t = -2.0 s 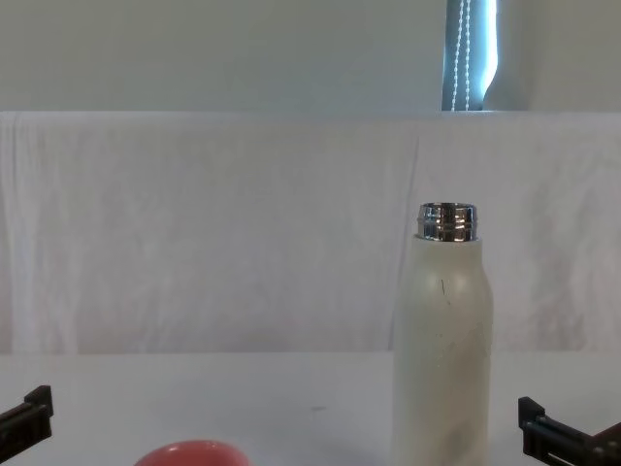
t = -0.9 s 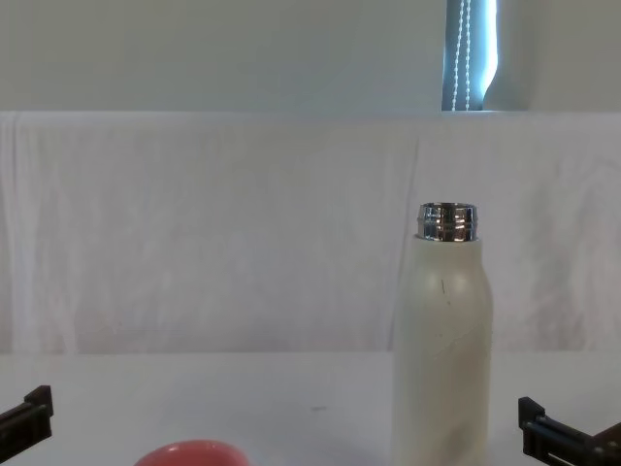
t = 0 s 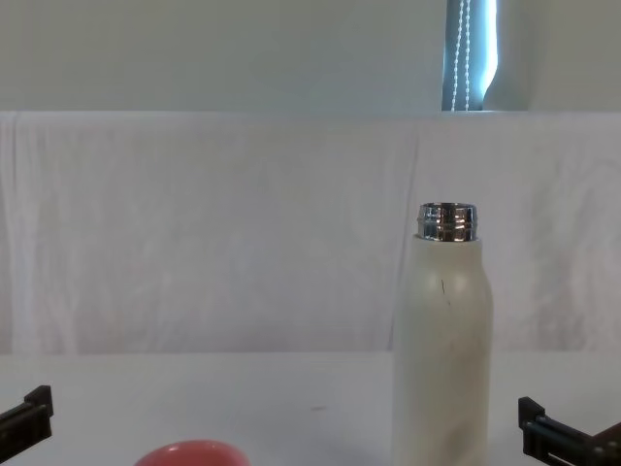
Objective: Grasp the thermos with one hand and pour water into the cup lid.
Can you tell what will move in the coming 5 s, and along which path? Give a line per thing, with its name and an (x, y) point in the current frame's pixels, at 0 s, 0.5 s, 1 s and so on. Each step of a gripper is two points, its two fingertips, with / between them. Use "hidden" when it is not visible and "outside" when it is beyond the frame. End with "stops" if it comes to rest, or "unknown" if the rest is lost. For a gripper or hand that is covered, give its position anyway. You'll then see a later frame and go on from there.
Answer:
cream thermos bottle: (442, 357) (442, 357) (442, 357) (442, 357) (442, 357) (442, 357) (439, 356) (436, 355) (437, 352) (441, 329) (445, 310)
robot's right gripper: (522, 393)/outside (522, 393)/outside (500, 380)/(599, 368) (434, 381)/(528, 368) (412, 367)/(502, 356) (402, 357)/(490, 349) (393, 352)/(479, 346) (383, 352)/(467, 346) (382, 355)/(461, 350) (388, 310)/(468, 308) (390, 296)/(471, 294)

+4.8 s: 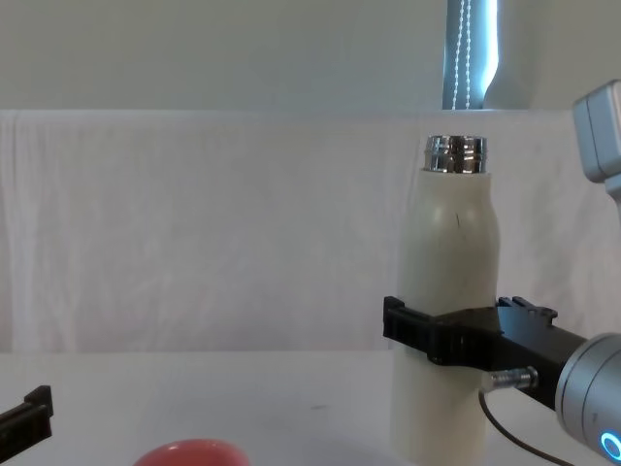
cream thermos bottle: (445, 309) (444, 313) (444, 313) (444, 313) (444, 314) (444, 314) (444, 314) (428, 299) (412, 285) (402, 313) (391, 340)
robot's right gripper: (391, 294)/(472, 291) (390, 298)/(471, 295) (390, 298)/(471, 296) (390, 299)/(471, 297) (390, 299)/(471, 297) (390, 299)/(471, 297) (390, 299)/(471, 297) (363, 297)/(444, 271) (357, 313)/(431, 250) (357, 363)/(411, 274) (352, 393)/(386, 294)

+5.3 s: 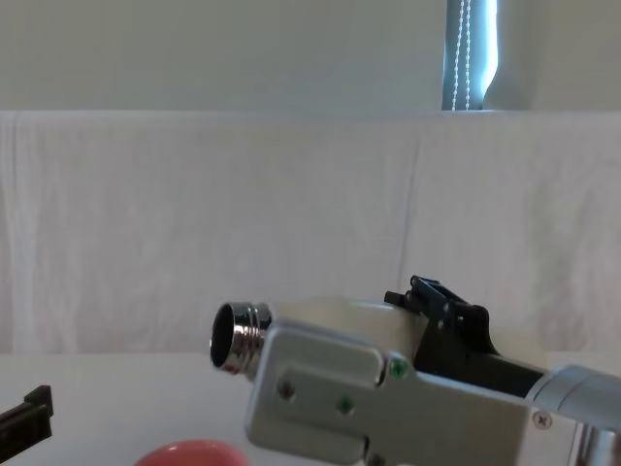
cream thermos bottle: (384, 356) (380, 367) (376, 379) (377, 369) (376, 358) (376, 349) (376, 346) (375, 345) (375, 344) (372, 333) (370, 329)
robot's right gripper: (354, 408)/(380, 305) (351, 421)/(368, 316) (349, 432)/(361, 327) (354, 422)/(360, 319) (354, 411)/(358, 308) (355, 400)/(359, 298) (356, 395)/(358, 292) (354, 393)/(356, 291) (354, 398)/(356, 295) (348, 387)/(360, 284) (342, 376)/(368, 275)

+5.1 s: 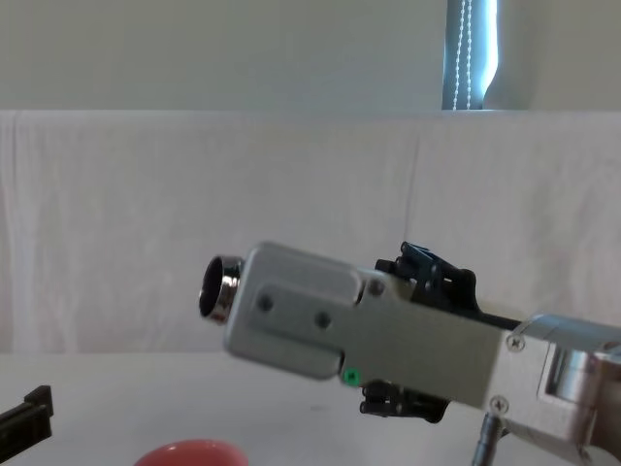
cream thermos bottle: (370, 328) (361, 317) (368, 301) (401, 298) (418, 303) (429, 308) (435, 315) (416, 327) (398, 339) (392, 342) (386, 345)
robot's right gripper: (341, 373)/(371, 274) (322, 356)/(371, 264) (318, 334)/(385, 256) (342, 324)/(419, 266) (363, 307)/(444, 268) (375, 303)/(458, 285) (380, 307)/(461, 302) (370, 328)/(449, 320) (345, 334)/(421, 327) (333, 321)/(407, 318) (332, 330)/(406, 325)

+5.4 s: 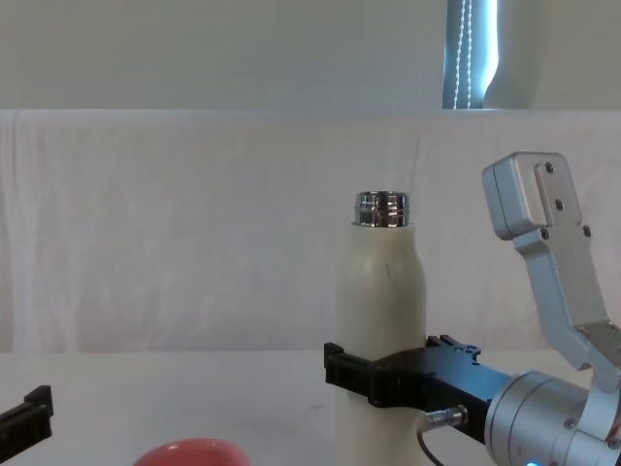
robot's right gripper: (330, 341)/(404, 333) (331, 347)/(406, 337) (332, 348)/(410, 339) (338, 345)/(416, 336) (348, 347)/(429, 337) (375, 352)/(459, 342) (430, 361)/(518, 348) (466, 397)/(559, 382) (479, 430)/(574, 414) (463, 439)/(557, 421) (461, 418)/(555, 400)

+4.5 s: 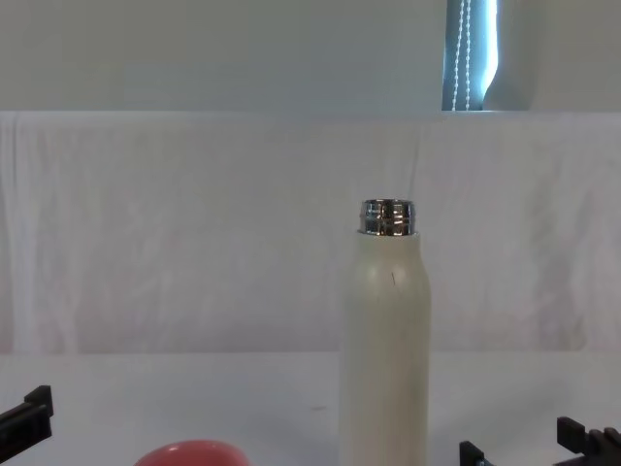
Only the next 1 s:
robot's right gripper: (463, 439)/(557, 421) (461, 418)/(555, 400) (461, 417)/(555, 399)

